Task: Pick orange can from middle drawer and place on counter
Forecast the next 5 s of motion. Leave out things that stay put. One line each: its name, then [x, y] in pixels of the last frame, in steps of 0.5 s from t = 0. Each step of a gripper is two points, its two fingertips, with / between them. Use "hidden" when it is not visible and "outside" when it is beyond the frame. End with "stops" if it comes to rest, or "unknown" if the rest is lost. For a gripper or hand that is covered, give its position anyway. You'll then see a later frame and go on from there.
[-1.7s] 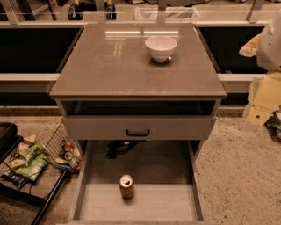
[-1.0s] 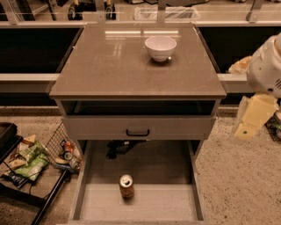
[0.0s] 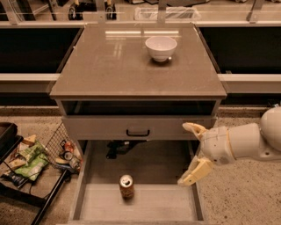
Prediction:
orange can: [126, 186] [126, 186] [126, 186] [126, 186] [126, 186] [126, 186] [126, 186] [126, 186] [124, 189] [120, 190] [121, 184]
robot gripper with yellow fingers: [183, 125]/[179, 183] [174, 130]/[174, 191] [172, 131]/[173, 193] [163, 144]/[161, 200] [155, 153]/[153, 205] [149, 160]/[145, 208] [143, 166]/[138, 211] [134, 165]/[129, 209] [123, 173]/[119, 205] [113, 178]/[111, 198] [113, 172]/[111, 190]

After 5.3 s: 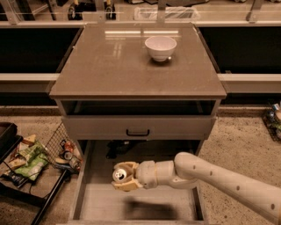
orange can: [122, 178] [131, 143] [135, 102] [123, 75] [103, 63] [100, 66] [98, 67] [98, 67] [99, 69] stops
robot gripper with yellow fingers: [115, 167]/[112, 184] [120, 129]/[120, 149] [123, 87]/[124, 107] [111, 58]/[110, 74] [93, 47]/[88, 59] [90, 51]/[86, 61] [88, 53]/[83, 62] [88, 53]/[83, 64] [90, 53]/[84, 69] [95, 50]/[89, 67] [108, 38]/[101, 52]

